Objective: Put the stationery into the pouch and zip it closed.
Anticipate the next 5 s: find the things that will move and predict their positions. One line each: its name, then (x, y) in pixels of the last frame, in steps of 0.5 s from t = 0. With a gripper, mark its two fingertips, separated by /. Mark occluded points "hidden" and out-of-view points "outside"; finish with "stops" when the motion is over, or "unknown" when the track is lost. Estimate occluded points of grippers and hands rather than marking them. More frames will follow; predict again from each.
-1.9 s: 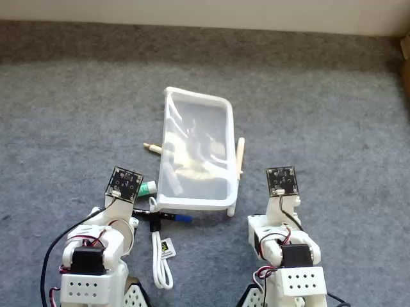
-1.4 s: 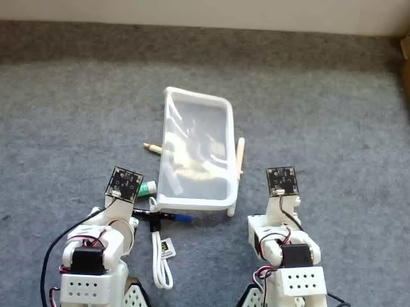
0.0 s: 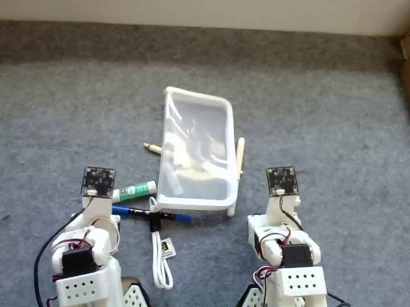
left gripper: (102, 212)/(108, 213) (91, 213)/(96, 214) (86, 214)/(91, 214) stops
right gripper: (268, 216)/(273, 216) (263, 209)/(271, 208) (238, 191)/(251, 190) (200, 204)/(216, 197) (169, 223)/(187, 210) (152, 239)/(172, 224) (152, 237)/(166, 228) (158, 239)/(165, 233) (172, 234)/(178, 230) (181, 233)/(194, 223) (176, 239)/(195, 223)

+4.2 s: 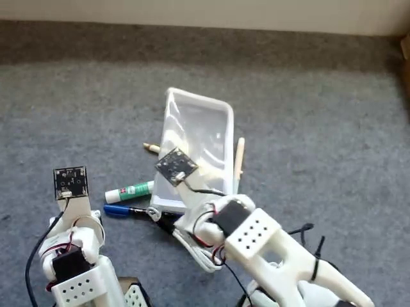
translucent white zipper pouch: (195, 153) (195, 153) (195, 153) (195, 153) (193, 156) (195, 152) (199, 147) (203, 145) (207, 143) (210, 146) (214, 151)
left gripper: (85, 212)/(90, 212) (85, 212)/(90, 212) (85, 212)/(90, 212) (85, 212)/(90, 212) (82, 212)/(88, 212) (81, 203)/(88, 202) (90, 193)/(110, 193) (106, 185)/(144, 187) (117, 178)/(166, 182) (119, 178)/(168, 183) (100, 183)/(150, 179)
right gripper: (179, 230)/(185, 226) (182, 235)/(200, 221) (172, 241)/(192, 224) (169, 242)/(184, 229) (167, 236)/(176, 229) (163, 219)/(170, 215) (165, 207)/(172, 203) (171, 203)/(178, 199) (176, 202)/(183, 198) (182, 207)/(189, 203) (195, 220)/(202, 216)

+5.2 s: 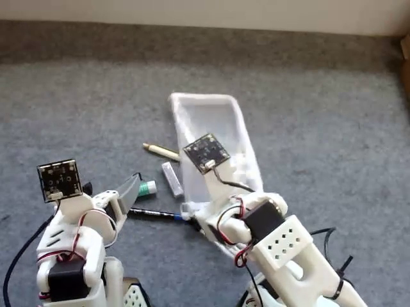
left gripper: (89, 184)/(139, 173) (85, 183)/(135, 171) (77, 183)/(126, 167) (69, 184)/(116, 163) stops
right gripper: (202, 226)/(209, 222) (201, 230)/(218, 217) (180, 214)/(200, 201) (160, 198)/(183, 184) (164, 201)/(186, 186) (174, 208)/(194, 192) (185, 210)/(203, 195) (191, 210)/(208, 197) (192, 215)/(210, 202) (200, 232)/(217, 219) (208, 241)/(221, 231)

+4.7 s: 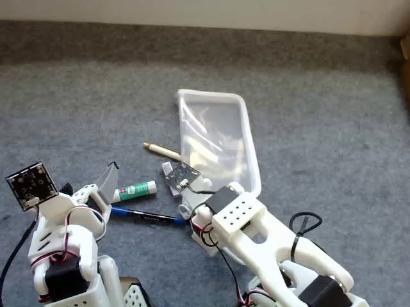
translucent white zipper pouch: (218, 150) (218, 150) (218, 145) (219, 138) (220, 132) (217, 133) (216, 132) (216, 132) (215, 136) (213, 136) (202, 136)
left gripper: (68, 184)/(115, 162) (68, 184)/(115, 162) (79, 183)/(128, 168) (98, 182)/(149, 177) (118, 180)/(171, 185) (132, 173)/(183, 183) (137, 165)/(183, 174) (137, 163)/(180, 171) (136, 164)/(178, 173) (130, 162)/(172, 170) (132, 160)/(156, 163)
right gripper: (205, 242)/(222, 228) (210, 241)/(220, 233) (209, 223)/(217, 218) (205, 194)/(214, 189) (201, 170)/(210, 166) (195, 174)/(204, 170) (192, 175)/(201, 172) (188, 179)/(198, 175) (183, 184)/(193, 180) (180, 188)/(190, 183) (188, 198)/(198, 192)

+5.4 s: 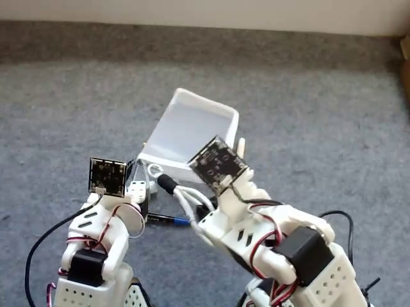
translucent white zipper pouch: (191, 137) (190, 136) (184, 136) (182, 137) (189, 140) (201, 141) (198, 139) (189, 142) (179, 148) (168, 150) (164, 152)
left gripper: (134, 160)/(140, 159) (133, 160)/(138, 159) (128, 159)/(134, 158) (126, 161)/(132, 160) (124, 161)/(149, 166) (140, 168)/(165, 177) (142, 163)/(155, 172) (140, 163)/(147, 169) (131, 166)/(138, 171) (120, 163)/(128, 169) (114, 160)/(122, 163)
right gripper: (198, 208)/(208, 201) (245, 200)/(253, 194) (283, 197)/(290, 192) (319, 192)/(325, 189) (301, 192)/(309, 185) (293, 177)/(304, 173) (276, 176)/(285, 174) (268, 182)/(287, 175) (262, 189)/(302, 176) (252, 201)/(306, 186) (239, 201)/(293, 186)

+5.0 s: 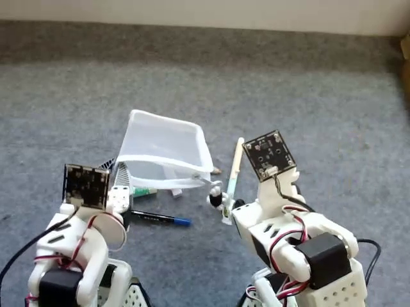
translucent white zipper pouch: (163, 152) (155, 140) (153, 137) (149, 136) (143, 135) (143, 135) (143, 135) (143, 134) (142, 132) (143, 128) (145, 123)
pastel peach and blue pen: (234, 177) (234, 177) (234, 177) (234, 177) (234, 177) (234, 177) (235, 177) (237, 180) (241, 183) (240, 177) (237, 167)
left gripper: (114, 159)/(122, 162) (103, 140)/(110, 140) (102, 136)/(108, 136) (98, 134)/(104, 134) (90, 136)/(96, 136) (90, 137)/(96, 137) (91, 138)/(97, 138) (92, 135)/(97, 135) (92, 131)/(97, 131) (93, 126)/(99, 126) (96, 121)/(101, 121)
right gripper: (238, 201)/(292, 185) (244, 181)/(290, 173) (236, 173)/(274, 166) (229, 164)/(263, 158) (230, 156)/(259, 152) (231, 151)/(252, 150) (234, 151)/(246, 150) (235, 151)/(245, 151) (239, 147)/(248, 147) (241, 138)/(251, 138) (240, 129)/(252, 129)

